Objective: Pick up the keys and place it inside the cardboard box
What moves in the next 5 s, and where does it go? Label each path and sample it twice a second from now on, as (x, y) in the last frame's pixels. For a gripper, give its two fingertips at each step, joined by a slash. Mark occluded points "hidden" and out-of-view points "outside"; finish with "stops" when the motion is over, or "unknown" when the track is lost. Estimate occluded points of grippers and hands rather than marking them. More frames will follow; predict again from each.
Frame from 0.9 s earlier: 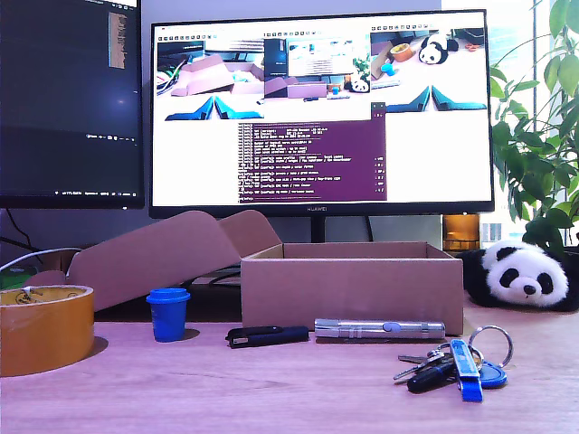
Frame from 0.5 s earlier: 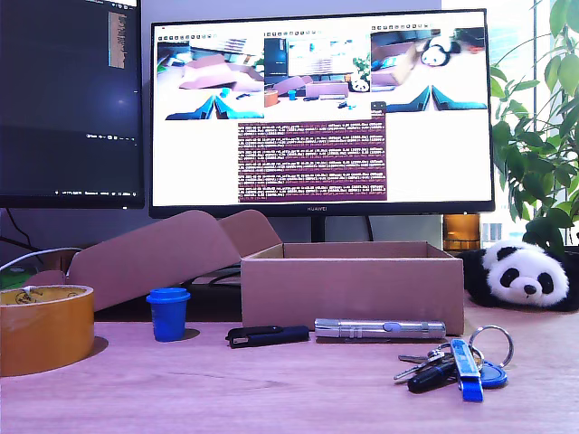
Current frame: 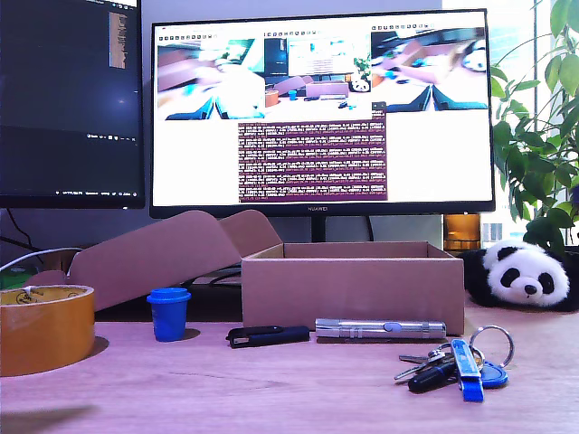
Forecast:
bunch of keys with blue tags: (457, 365) (457, 365) (457, 365) (457, 365) (457, 365) (456, 364) (403, 269) (346, 161) (340, 149) hidden hidden
left gripper: outside (50, 163)/(46, 171) (51, 166)/(47, 174) (50, 176)/(46, 185) (47, 189)/(43, 198) (46, 190)/(42, 199) (42, 203)/(37, 212) (38, 216)/(33, 225) (37, 217)/(32, 226) (37, 217)/(32, 226) (44, 172)/(39, 181)
right gripper: outside (519, 202)/(525, 212) (501, 262)/(510, 279) (486, 308)/(496, 332) (484, 332)/(494, 353) (498, 349)/(506, 358) (431, 245)/(437, 250) (356, 122)/(360, 126) (344, 118)/(348, 120) (361, 212)/(367, 213) (376, 206)/(382, 208)

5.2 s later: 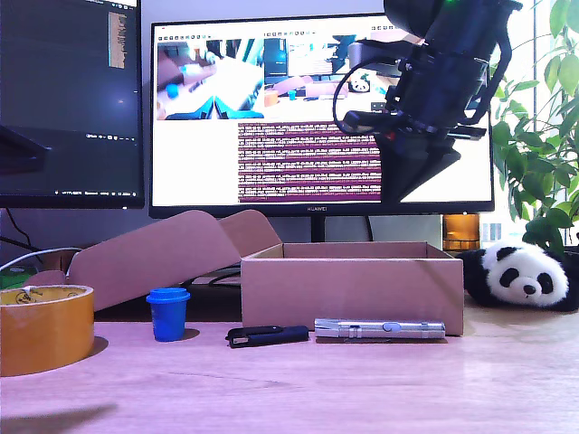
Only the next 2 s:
right gripper: (382, 204)/(388, 206) (394, 93)/(401, 96) outside outside outside

